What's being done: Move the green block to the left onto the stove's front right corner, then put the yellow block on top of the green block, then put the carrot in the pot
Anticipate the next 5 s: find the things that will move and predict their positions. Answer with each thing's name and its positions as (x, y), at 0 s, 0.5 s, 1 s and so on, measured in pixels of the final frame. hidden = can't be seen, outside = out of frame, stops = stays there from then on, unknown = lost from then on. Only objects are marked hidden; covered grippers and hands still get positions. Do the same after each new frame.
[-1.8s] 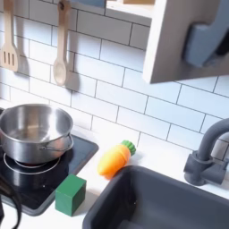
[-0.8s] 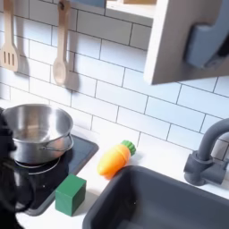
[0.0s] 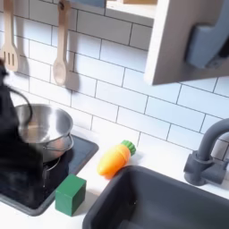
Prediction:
gripper: (1, 182) outside outside outside outside outside (2, 31) (6, 16) (16, 11) outside outside

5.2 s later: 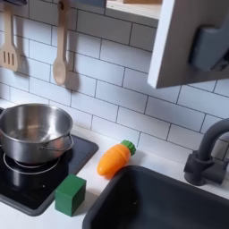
gripper: outside outside outside outside outside outside outside (27, 8) (15, 55) (3, 114) outside

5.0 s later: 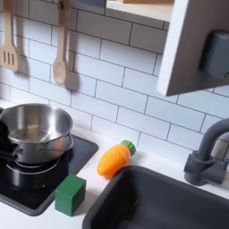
gripper: outside outside outside outside outside outside outside outside outside outside (20, 201)

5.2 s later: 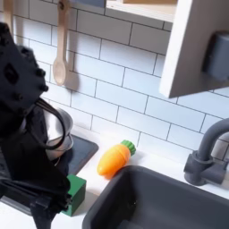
gripper: (21, 201) (21, 201) (19, 199) (28, 189) (34, 188) (40, 182) (54, 182) (58, 181) (58, 181) (60, 180) (70, 183)

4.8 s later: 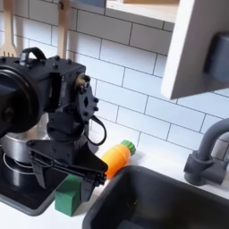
green block: (70, 195) (70, 195) (70, 195) (70, 195) (69, 196) (67, 194) (64, 193) (61, 187) (60, 181) (51, 178) (44, 183)
gripper: (67, 183) (73, 182) (73, 184) (72, 186) (70, 189) (70, 189) (64, 184) (61, 178) (60, 173) (50, 169) (42, 176)

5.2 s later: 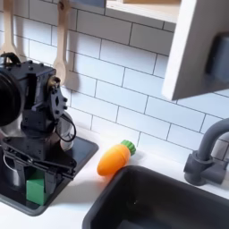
gripper: (40, 178) (36, 183) (34, 179) (25, 159) (18, 150) (14, 136) (4, 132) outside outside stops

